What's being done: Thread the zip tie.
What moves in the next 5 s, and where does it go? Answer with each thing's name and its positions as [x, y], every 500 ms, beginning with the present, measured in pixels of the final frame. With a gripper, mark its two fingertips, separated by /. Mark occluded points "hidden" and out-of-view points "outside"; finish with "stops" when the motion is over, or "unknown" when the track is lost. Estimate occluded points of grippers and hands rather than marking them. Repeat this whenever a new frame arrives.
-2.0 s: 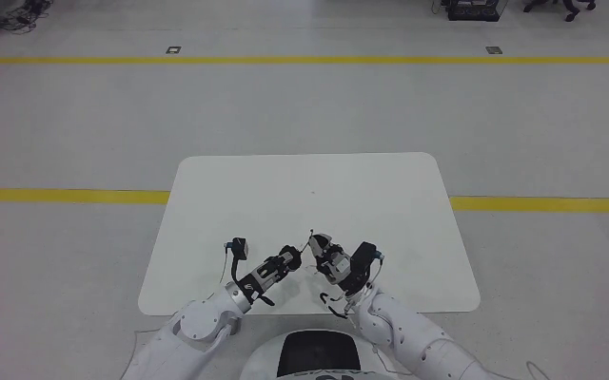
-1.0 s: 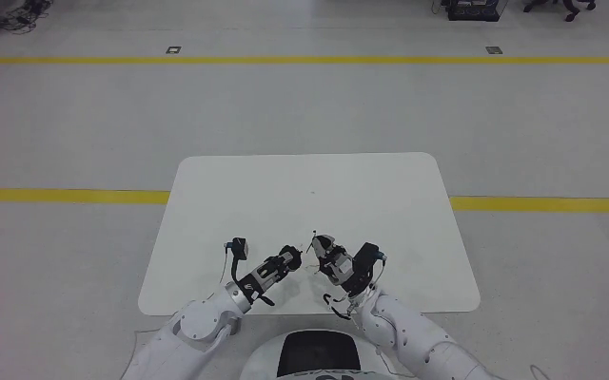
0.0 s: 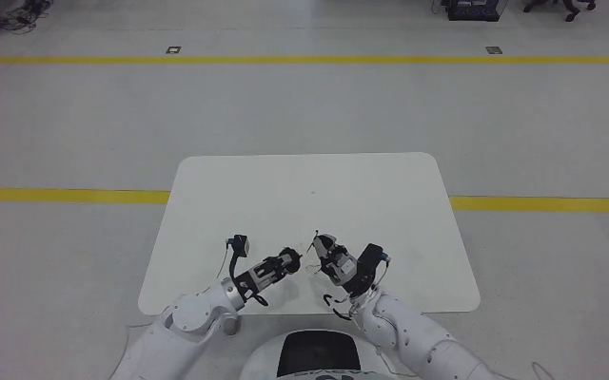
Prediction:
robot's right gripper: [315, 237]/[315, 237] [312, 240]/[312, 239] [309, 243]/[309, 243] [308, 244]/[309, 244] [308, 244]/[308, 243] [307, 243]/[307, 243] [306, 243]/[307, 243] [308, 243]/[308, 242] [306, 244]/[306, 244] stops

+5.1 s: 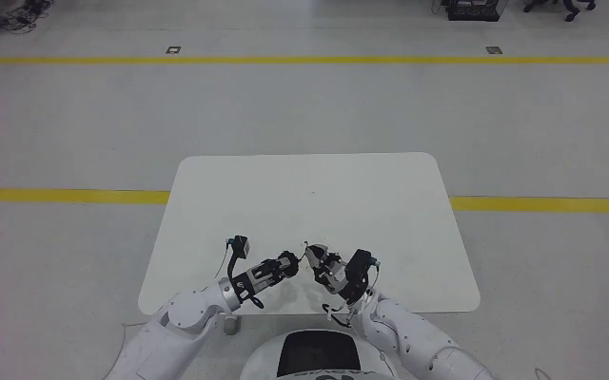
black zip tie: [304, 252] [303, 254] [301, 254] [296, 253] [289, 247] [283, 244] stops
robot's left gripper: [296, 258]/[296, 258] [296, 258]/[296, 258] [296, 258]/[296, 258] [296, 258]/[296, 258] [286, 248]/[286, 248] [281, 247]/[281, 247] stops
robot's right gripper: [306, 248]/[306, 248] [302, 251]/[302, 251] [301, 257]/[312, 244] [301, 278]/[330, 242] [312, 271]/[333, 245] [313, 267]/[329, 248] [313, 253]/[329, 242] [312, 244]/[324, 240] [318, 243]/[325, 249] [321, 253]/[322, 263] [321, 261]/[315, 274]

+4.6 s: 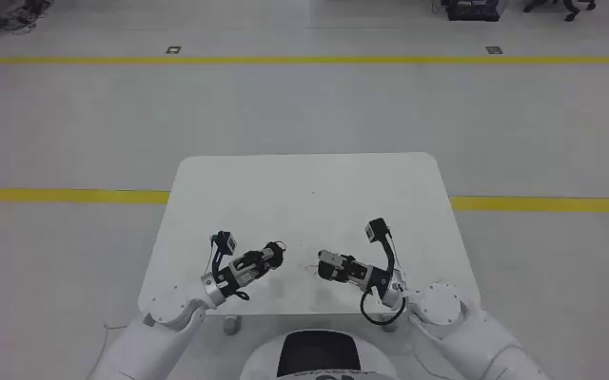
black zip tie: [282, 245] [282, 245] [282, 242] [283, 238] [285, 241] [290, 246] [295, 252] [298, 255] [300, 257] [302, 259] [305, 261]
robot's left gripper: [281, 249]/[280, 249] [281, 249]/[280, 249] [284, 247]/[284, 246] [287, 245]/[287, 245] [292, 250]/[291, 250] [296, 255]/[296, 254] [305, 264]/[305, 264] [307, 266]/[307, 266] [307, 267]/[307, 267] [305, 264]/[305, 264] [303, 263]/[303, 263]
robot's right gripper: [321, 254]/[321, 265] [321, 264]/[314, 277] [330, 262]/[317, 281] [346, 261]/[323, 287] [351, 256]/[321, 287] [332, 260]/[314, 279] [322, 262]/[310, 276] [316, 266]/[310, 273] [313, 270]/[312, 271] [315, 270]/[315, 270] [319, 271]/[319, 271]

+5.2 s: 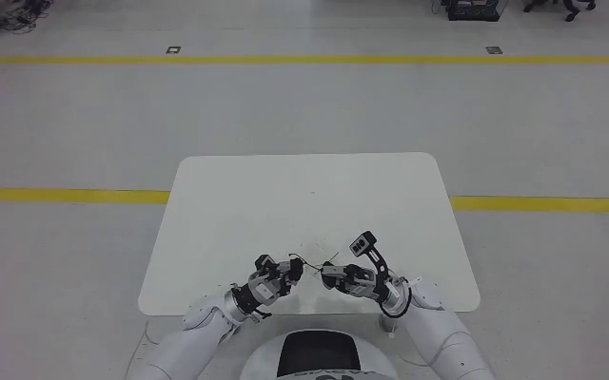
black zip tie: [305, 262] [307, 263] [309, 264] [310, 264] [310, 265] [310, 265] [310, 265] [310, 265] [299, 260] [288, 254] [281, 251]
robot's left gripper: [303, 263]/[302, 263] [302, 262]/[301, 261] [302, 261]/[301, 261] [300, 260]/[300, 260] [299, 260]/[299, 260] [298, 259]/[298, 259] [297, 259]/[297, 258] [295, 256]/[294, 256] [292, 254]/[291, 254] [285, 250]/[285, 249] [279, 247]/[279, 246]
robot's right gripper: [320, 271]/[320, 271] [323, 272]/[322, 272] [325, 272]/[324, 273] [326, 272]/[325, 273] [326, 273]/[326, 273] [327, 274]/[326, 274] [327, 274]/[327, 274] [327, 275]/[327, 275] [327, 275]/[327, 275] [330, 274]/[330, 275] [342, 267]/[336, 274]

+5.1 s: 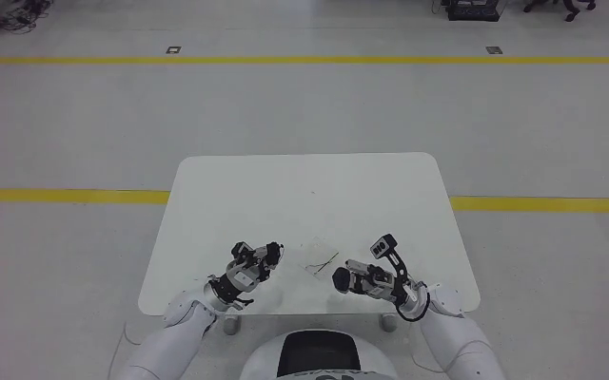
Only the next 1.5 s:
black zip tie: [280, 251] [272, 237] stops
robot's left gripper: [279, 246]/[279, 246] [271, 233]/[270, 233] stops
robot's right gripper: [347, 264]/[333, 278] [378, 250]/[349, 273] stops

